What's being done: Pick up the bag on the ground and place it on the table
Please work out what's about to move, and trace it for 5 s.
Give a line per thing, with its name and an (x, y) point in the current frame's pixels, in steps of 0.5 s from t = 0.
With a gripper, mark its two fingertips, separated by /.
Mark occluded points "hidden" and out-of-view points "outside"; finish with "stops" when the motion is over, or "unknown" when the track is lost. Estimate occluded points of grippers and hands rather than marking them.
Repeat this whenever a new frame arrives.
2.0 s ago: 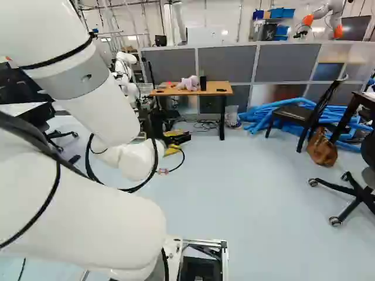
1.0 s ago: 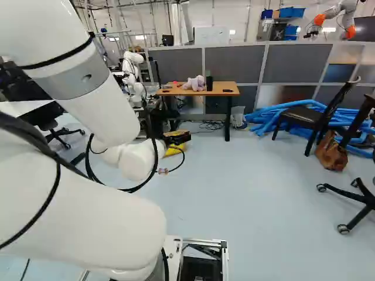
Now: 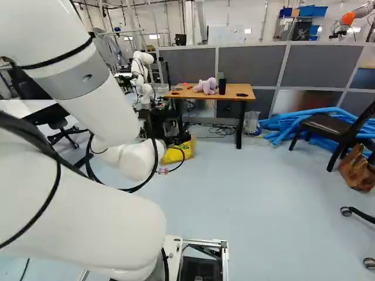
burlap tote bag with yellow lemon print: (178, 149) (178, 152) (185, 155) (195, 159) (196, 165) (195, 171) (193, 179) (192, 188) (190, 197) (190, 200) (190, 201)

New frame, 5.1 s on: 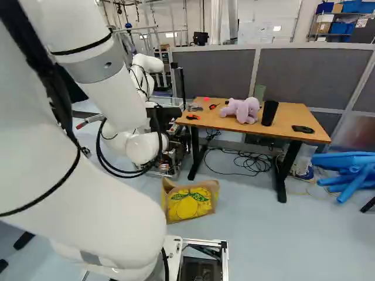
black robot gripper: (155, 120)/(177, 121) (156, 122)/(180, 123) (159, 125)/(183, 127) (162, 130)/(185, 133) (165, 137)/(187, 139) (168, 144)/(188, 148) (171, 151)/(189, 156) (173, 157)/(189, 164) (176, 163)/(190, 170) (177, 167)/(190, 175) (178, 170)/(189, 180)

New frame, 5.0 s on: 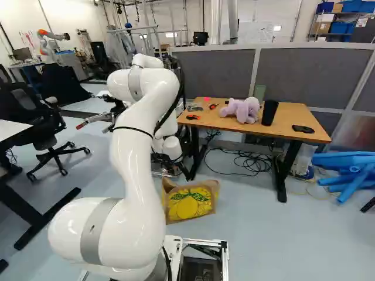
black robot gripper: (178, 170)/(189, 180) (179, 174)/(187, 186) (180, 177)/(184, 189) (180, 180)/(183, 193) (181, 183)/(184, 196) (181, 186)/(184, 198) (182, 189)/(185, 200) (183, 193)/(185, 201) (184, 194)/(185, 199) (184, 194)/(185, 196) (184, 190)/(185, 193)

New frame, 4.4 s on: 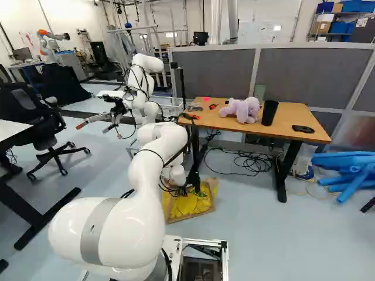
burlap tote bag with yellow lemon print: (189, 200) (188, 198) (187, 195) (186, 191) (183, 187) (181, 183) (180, 179) (179, 175) (179, 173) (180, 170) (180, 168)
black robot gripper: (184, 194)/(185, 197) (184, 191)/(185, 193) (183, 188)/(185, 190) (183, 185)/(185, 187) (182, 182)/(184, 184) (182, 178)/(184, 180) (182, 175)/(184, 177) (181, 172)/(184, 173) (180, 170)/(183, 171) (180, 168)/(182, 169) (179, 166)/(181, 167)

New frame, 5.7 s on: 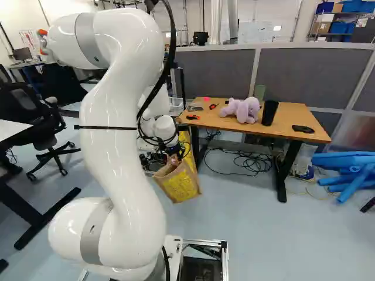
burlap tote bag with yellow lemon print: (178, 167) (175, 171) (172, 171) (169, 172) (166, 171) (163, 169) (160, 166) (155, 165) (150, 161) (145, 156) (139, 150)
black robot gripper: (176, 163)/(179, 164) (173, 163)/(176, 164) (171, 162)/(174, 163) (169, 160)/(171, 161) (167, 157)/(169, 158) (164, 152)/(166, 154) (161, 147)/(163, 148) (158, 142)/(161, 143) (155, 135)/(157, 136) (151, 126)/(153, 127) (147, 116)/(149, 117)

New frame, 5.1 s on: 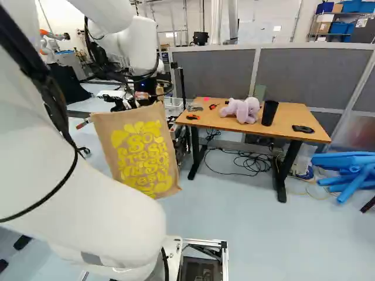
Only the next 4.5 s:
burlap tote bag with yellow lemon print: (138, 149) (132, 138) (128, 127) (130, 114) (132, 102) (134, 91) (135, 88) stops
black robot gripper: (146, 114)/(148, 115) (142, 100)/(144, 101) (138, 87)/(141, 88) (138, 74)/(140, 75) (138, 62)/(140, 63) (138, 51)/(140, 52) (138, 47)/(141, 48) stops

